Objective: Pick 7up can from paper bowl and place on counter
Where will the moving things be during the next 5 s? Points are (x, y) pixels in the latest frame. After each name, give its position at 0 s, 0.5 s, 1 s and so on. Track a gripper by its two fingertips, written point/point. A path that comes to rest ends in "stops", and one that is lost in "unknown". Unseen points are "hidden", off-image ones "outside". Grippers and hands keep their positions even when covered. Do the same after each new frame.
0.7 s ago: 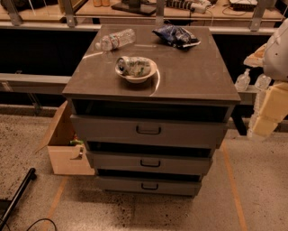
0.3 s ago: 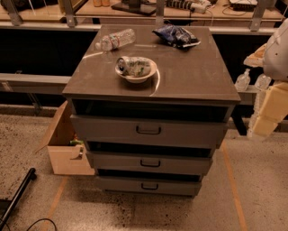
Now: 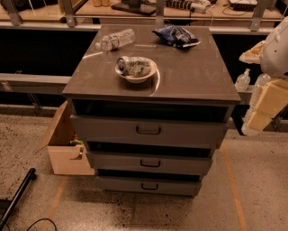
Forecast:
robot gripper: (241, 58)/(248, 132) (216, 45)/(221, 113) (201, 32)/(202, 99) (194, 25)/(191, 92) (191, 27)/(189, 92) (185, 23)/(181, 85) (177, 25)/(172, 83) (167, 29)/(160, 83) (156, 30)/(147, 81) (144, 31)/(133, 80) (137, 32)/(126, 79)

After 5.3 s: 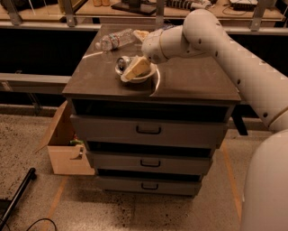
7up can: (134, 66) (134, 66) (133, 64) (133, 63) (132, 61) (131, 48) (134, 36) (145, 34) (164, 43) (161, 46) (162, 45)
robot gripper: (134, 32)/(124, 79) (128, 42)/(121, 73) (124, 48)/(119, 68) (122, 49)/(118, 66) (122, 47)/(118, 64) (123, 35)/(120, 54) (125, 23)/(122, 44) (134, 21)/(132, 37) (143, 26)/(143, 29) (145, 28)/(145, 32) (150, 30)/(149, 34)

